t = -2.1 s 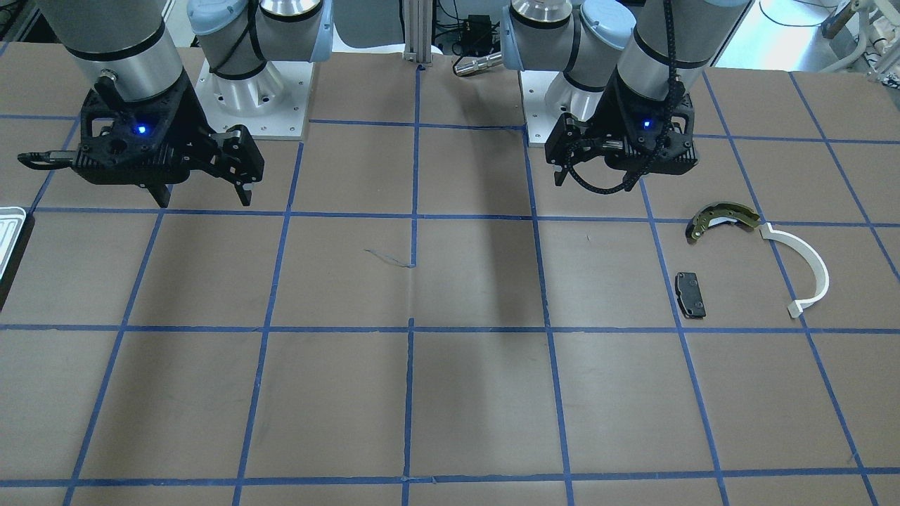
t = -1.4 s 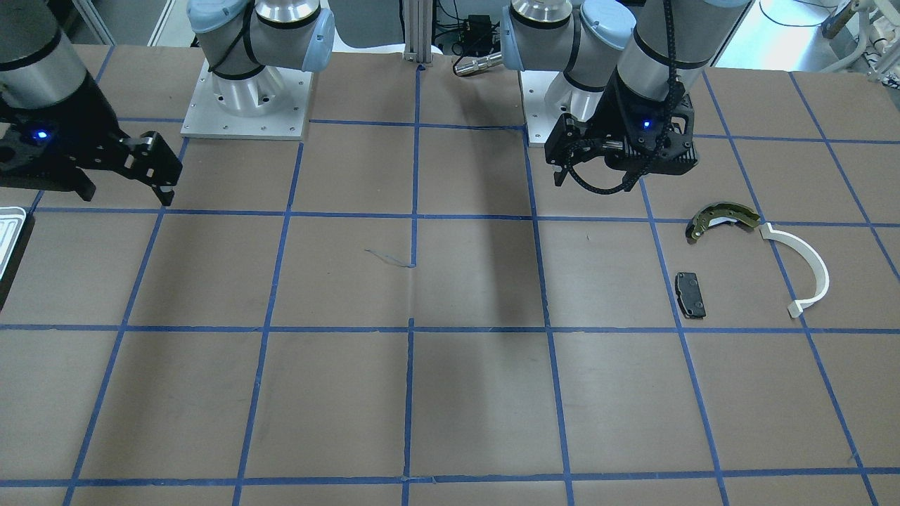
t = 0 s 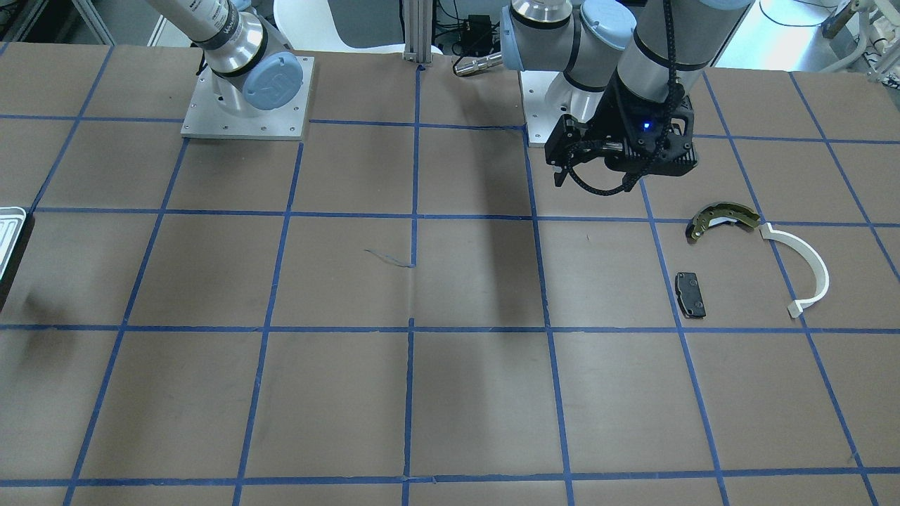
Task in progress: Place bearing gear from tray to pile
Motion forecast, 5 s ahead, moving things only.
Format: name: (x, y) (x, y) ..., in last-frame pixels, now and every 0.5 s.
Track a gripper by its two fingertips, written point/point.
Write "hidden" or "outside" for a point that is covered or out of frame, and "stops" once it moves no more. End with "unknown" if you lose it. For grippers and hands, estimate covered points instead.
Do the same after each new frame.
robot's left gripper: (621, 188)/(559, 183) (621, 188)/(559, 183) (621, 188)/(559, 183) (619, 188)/(558, 184) (619, 188)/(558, 183) (621, 187)/(560, 183) (622, 187)/(561, 183) (624, 186)/(562, 182) (626, 187)/(564, 183) (639, 188)/(577, 186) (657, 192)/(595, 193)
robot's right gripper: outside outside outside outside outside outside outside (65, 325)/(47, 326) (248, 320)/(232, 320) (413, 297)/(400, 295) (451, 292)/(432, 290)

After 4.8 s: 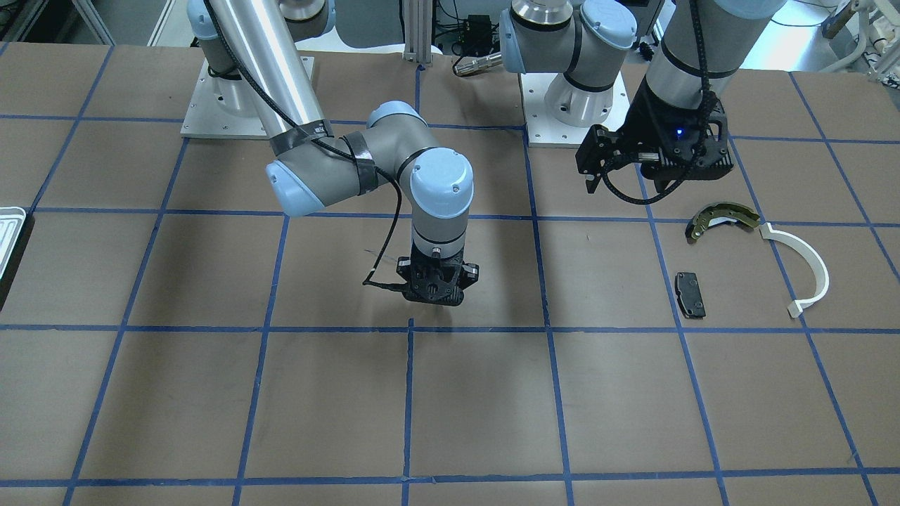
robot's left gripper: (653, 190)/(591, 190) (658, 194)/(596, 195) (624, 211)/(564, 212) (535, 262)/(478, 258) (485, 289)/(435, 284) (471, 301)/(428, 296) (460, 301)/(430, 297) (460, 298)/(434, 295) (459, 296)/(436, 293) (458, 295)/(446, 293) (548, 297)/(534, 296)
robot's right gripper: (442, 293)/(429, 292) (447, 289)/(406, 288) (271, 315)/(210, 318) (81, 317)/(14, 318) outside outside outside outside outside outside outside

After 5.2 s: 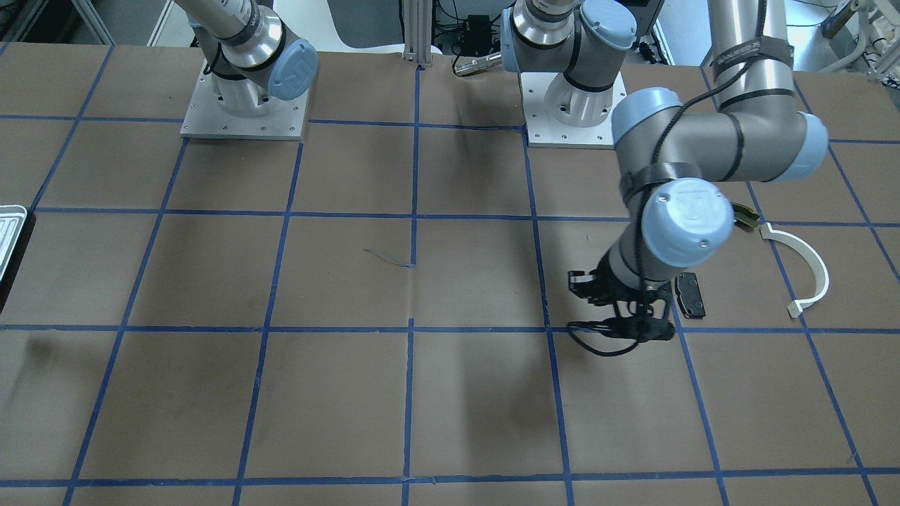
robot's left gripper: (603, 298)/(589, 297) (714, 280)/(701, 280) (734, 276)/(723, 276) (734, 282)/(723, 281) (735, 282)/(716, 281) (740, 290)/(704, 287) (671, 305)/(620, 303) (555, 295)/(504, 292) (505, 292)/(456, 288) (496, 297)/(452, 295) (489, 298)/(457, 296)
robot's right gripper: outside (94, 341)/(77, 341) (309, 342)/(295, 340) (455, 308)/(442, 307) (481, 295)/(467, 294) (454, 314)/(401, 310) (279, 271)/(211, 270) (225, 196)/(151, 195) (223, 196)/(145, 195) (240, 191)/(163, 190) (250, 197)/(175, 196)

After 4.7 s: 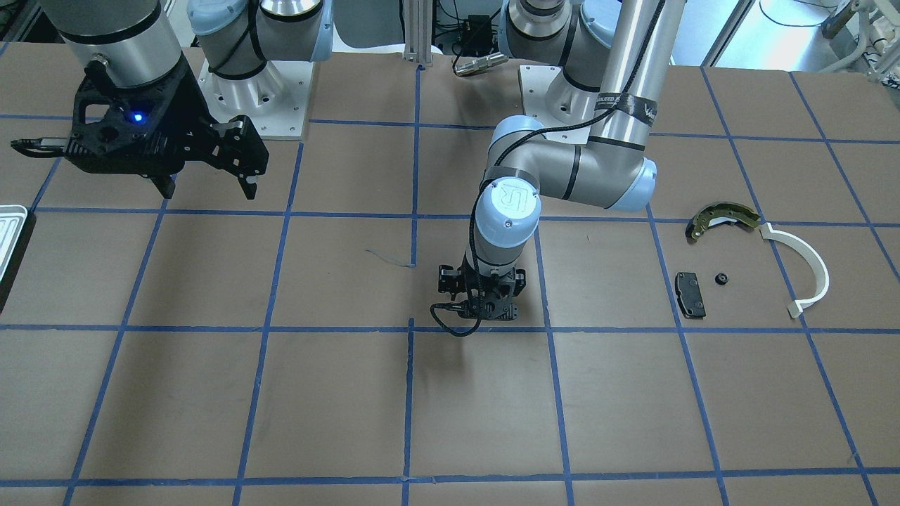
robot's left gripper: (494, 297)/(453, 295) (488, 298)/(459, 297) (481, 297)/(468, 296) (504, 301)/(491, 300) (620, 302)/(606, 302) (722, 291)/(709, 291) (751, 278)/(740, 277) (746, 276)/(735, 275) (740, 268)/(730, 267) (735, 266)/(725, 265) (741, 267)/(721, 264)

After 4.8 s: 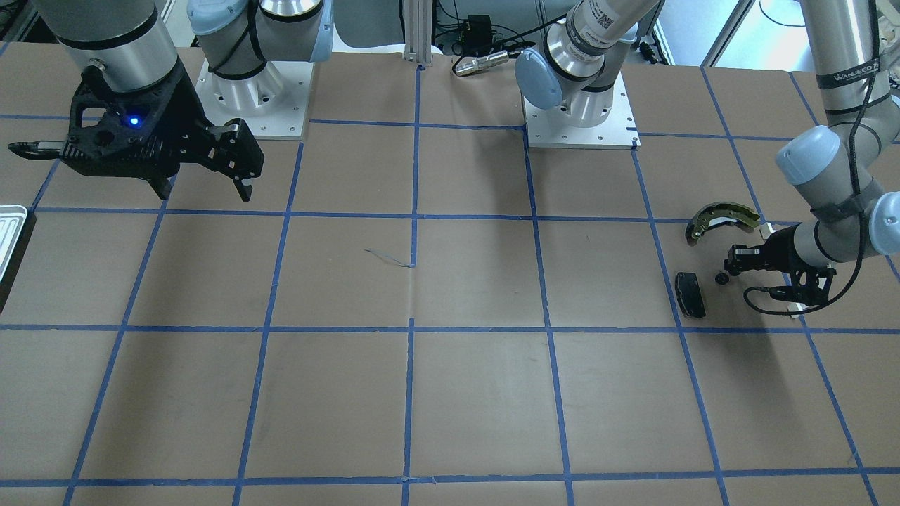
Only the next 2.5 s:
robot's left gripper: (735, 266)/(724, 265) (756, 265)/(720, 261) (770, 266)/(717, 262) (698, 239)/(634, 238) (633, 215)/(567, 211) (619, 209)/(553, 203)

